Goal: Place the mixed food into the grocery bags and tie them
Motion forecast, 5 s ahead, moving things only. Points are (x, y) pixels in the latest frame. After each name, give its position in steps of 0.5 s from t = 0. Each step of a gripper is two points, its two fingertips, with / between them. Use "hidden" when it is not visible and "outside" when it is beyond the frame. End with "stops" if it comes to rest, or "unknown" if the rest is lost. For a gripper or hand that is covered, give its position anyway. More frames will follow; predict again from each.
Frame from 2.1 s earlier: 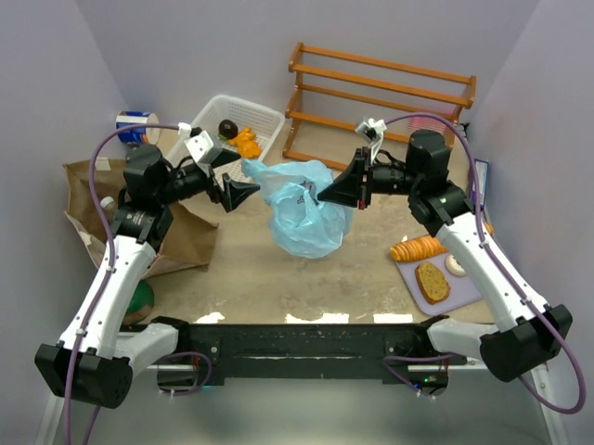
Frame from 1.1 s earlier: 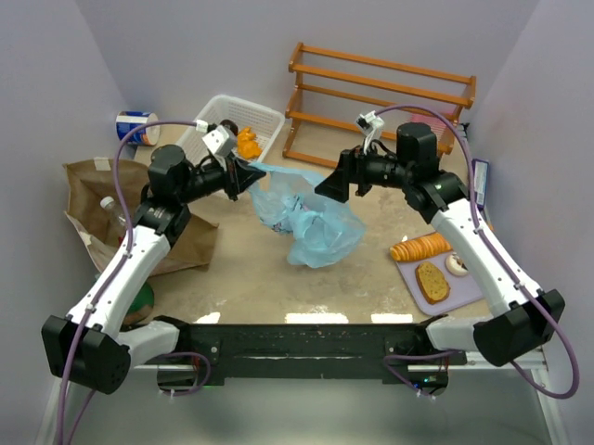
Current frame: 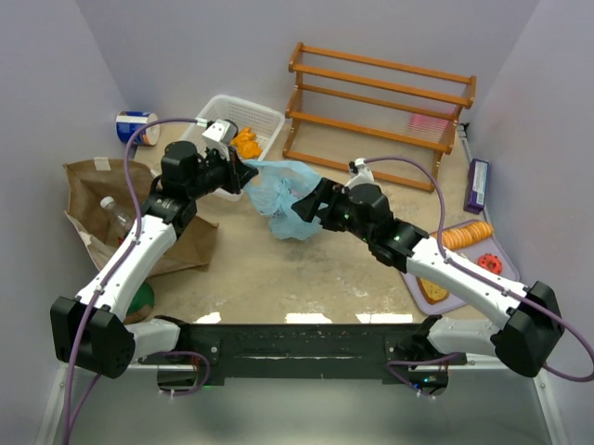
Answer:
light blue plastic bag: (290, 199) (286, 190) (288, 178) (317, 192) (326, 195) (328, 193) (322, 190) (300, 186) (321, 193) (321, 207) (318, 216)
robot's left gripper: (257, 170)/(257, 170) (257, 169)/(257, 169) (210, 147)/(210, 147) (269, 189)/(269, 189) (276, 192)/(276, 192) (277, 192)/(277, 192) (269, 186)/(269, 186) (230, 166)/(230, 166) (254, 187)/(254, 187) stops
robot's right gripper: (293, 205)/(316, 211) (287, 202)/(301, 210) (353, 160)/(355, 161) (366, 197)/(397, 207) (354, 161)/(378, 161) (301, 183)/(315, 179) (310, 189)/(329, 187) (326, 206)/(356, 204) (298, 202)/(327, 192) (321, 175)/(356, 166) (358, 220)/(394, 217)

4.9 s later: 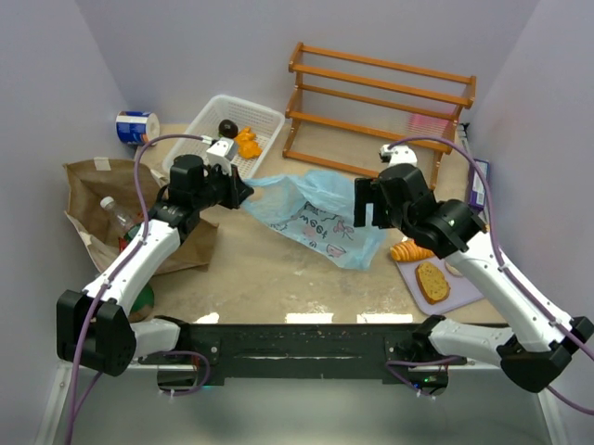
light blue plastic bag: (318, 216) (318, 216) (318, 216) (336, 213) (340, 214) stops
knobbly orange food piece: (246, 144) (246, 144) (246, 144) (246, 144) (246, 144) (246, 144) (249, 143) (257, 140) (259, 141) (279, 148) (297, 208)
white plastic basket: (225, 146) (225, 146) (225, 146) (225, 146) (225, 146) (225, 146) (227, 146) (233, 145) (237, 150) stops
robot's left gripper: (253, 190)/(253, 190) (254, 190)/(254, 190) (256, 191)/(256, 191) (238, 143)/(265, 156) (227, 126)/(252, 120) (232, 139)/(251, 130) (235, 148)/(251, 140) (250, 143)/(250, 143) (250, 152)/(250, 152) (248, 117)/(248, 117) (280, 204)/(280, 204)
robot's right gripper: (357, 210)/(393, 207) (351, 251)/(382, 255) (353, 246)/(353, 247) (378, 222)/(379, 222) (382, 216)/(382, 216) (372, 217)/(372, 218) (370, 215)/(371, 216) (368, 216)/(368, 216) (365, 217)/(365, 217) (368, 214)/(368, 214) (376, 205)/(377, 205)

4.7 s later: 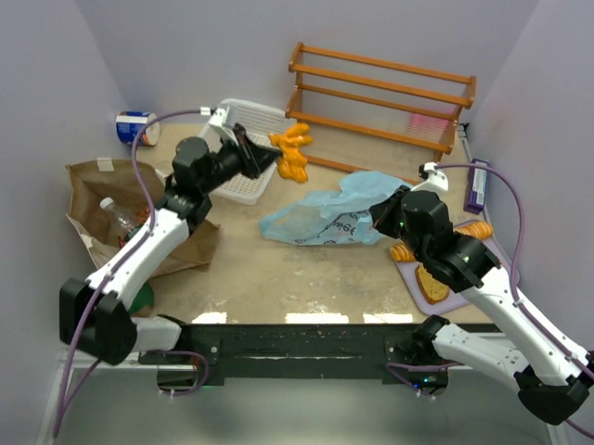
light blue plastic bag: (338, 211) (345, 218) (350, 214) (354, 210) (353, 211) stops
knobbly orange food piece: (292, 152) (301, 259) (317, 245) (333, 230) (344, 232) (347, 238) (349, 240) (350, 243) stops
robot's left gripper: (279, 152)/(279, 152) (290, 252)/(290, 252) (310, 238)/(310, 238) (326, 220)/(326, 220) (334, 219)/(337, 218) (311, 226)/(327, 232) (245, 159)/(270, 162) (234, 155)/(259, 150) (225, 147)/(246, 135) (226, 143)/(245, 131) (220, 138)/(236, 126)
robot's right gripper: (373, 207)/(374, 207) (375, 205)/(376, 205) (373, 217)/(373, 217) (364, 229)/(364, 229) (361, 235)/(361, 235) (362, 234)/(362, 234) (371, 238)/(371, 238) (369, 240)/(370, 240) (354, 239)/(354, 239) (349, 239)/(349, 239) (343, 240)/(344, 241)

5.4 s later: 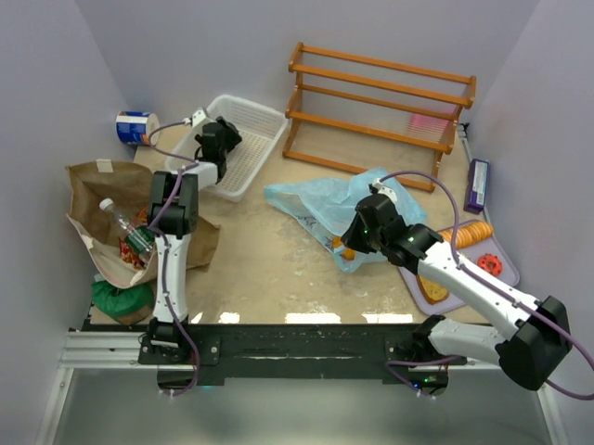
light blue plastic bag: (351, 214) (349, 210) (341, 204) (342, 205) (345, 207) (345, 207) (343, 207) stops
knobbly orange food piece: (346, 246) (344, 239) (344, 227) (345, 230) (345, 235) (346, 234) (348, 233) (349, 233) (349, 234) (349, 235) (345, 231)
dark round mangosteen: hidden (230, 127) (277, 162) (309, 213) (338, 218) (344, 219) stops
robot's left gripper: (222, 140)/(235, 130) (217, 123)/(232, 117) (268, 166)/(283, 175) (299, 222)/(309, 233) (333, 210)/(342, 218) (317, 217)/(332, 228) (263, 216)/(286, 224) (264, 217)/(284, 218) (276, 209)/(288, 207) (284, 200)/(286, 200) (285, 199)/(285, 199)
robot's right gripper: (343, 238)/(344, 238) (348, 230)/(348, 230) (351, 214)/(352, 214) (351, 211)/(351, 211) (349, 215)/(349, 215) (352, 215)/(353, 215) (361, 215)/(361, 216) stops

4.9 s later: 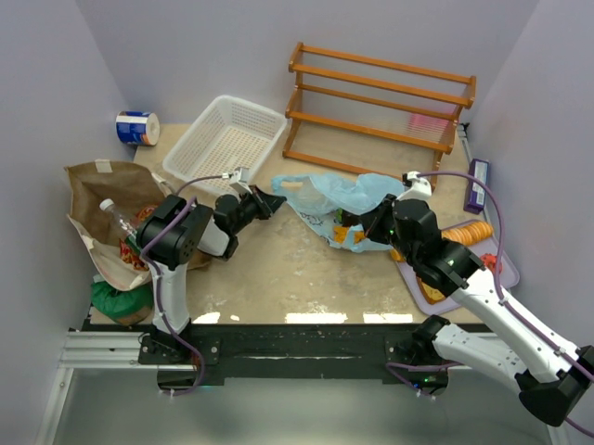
light blue plastic bag: (343, 207) (331, 199) (320, 205) (318, 217) (325, 211) stops
knobbly orange food piece: (349, 233) (332, 227) (313, 239) (318, 246) (322, 241) stops
dark round mangosteen: (348, 217) (335, 215) (301, 228) (293, 240) (298, 237) hidden hidden hidden hidden hidden hidden
bread slice: (432, 282) (432, 282) (432, 282) (432, 282) (432, 282) (432, 282) (432, 282) (432, 283) (432, 284) (435, 233) (355, 160)
robot's left gripper: (285, 197)/(285, 197) (276, 199)/(276, 199) (255, 186)/(255, 186) (263, 200)/(263, 200) (269, 194)/(269, 194) (271, 190)/(271, 190) (269, 194)/(269, 194) stops
robot's right gripper: (362, 216)/(363, 216) (374, 208)/(374, 208) (367, 193)/(367, 193) (364, 204)/(368, 204) (371, 192)/(401, 198) (409, 193)/(446, 207) (412, 240)/(442, 258) (410, 260)/(433, 278) (422, 277)/(425, 279) (432, 237)/(432, 238) (375, 138)/(375, 138)

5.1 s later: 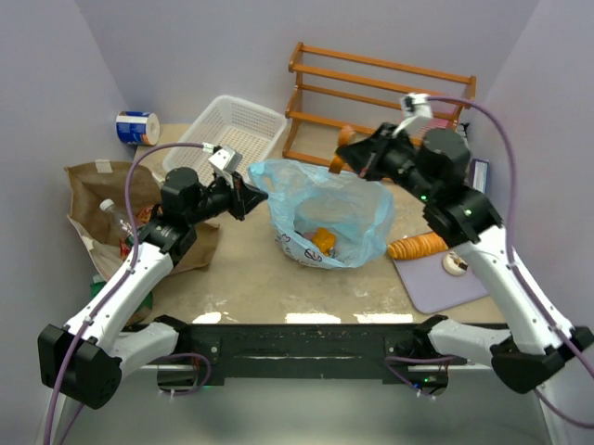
light blue plastic bag: (328, 212) (326, 215) (326, 218) (326, 218) (326, 218) (326, 218) (326, 218) (323, 218) (313, 220) (306, 214) (301, 206)
dark round mangosteen: hidden hidden (296, 237) (296, 237) (296, 237) (296, 237) (296, 237) (295, 236) (294, 234) (294, 225) (294, 217)
bread slice: (342, 149) (324, 207) (338, 248) (338, 248) (338, 248) (338, 248) (338, 248) (338, 248) (336, 248) stops
long ridged baguette: (439, 241) (439, 241) (439, 241) (439, 241) (439, 241) (441, 236) (441, 176) (368, 133) (307, 161) (306, 188) (305, 204)
robot's left gripper: (267, 194)/(267, 194) (266, 193)/(266, 193) (266, 193)/(266, 193) (265, 193)/(265, 193) (265, 192)/(265, 192) (264, 194)/(264, 194) (264, 193)/(264, 193) (263, 192)/(263, 192) (258, 190)/(258, 190) (253, 179)/(253, 179) (253, 160)/(253, 160)
robot's right gripper: (342, 148)/(342, 148) (313, 205)/(343, 205) (380, 142)/(412, 154) (416, 211)/(434, 235) (418, 225)/(432, 249) (424, 244)/(424, 246) (439, 194)/(440, 195) (355, 139)/(356, 139) (319, 194)/(320, 194) (327, 227)/(328, 226) (331, 240)/(333, 238)

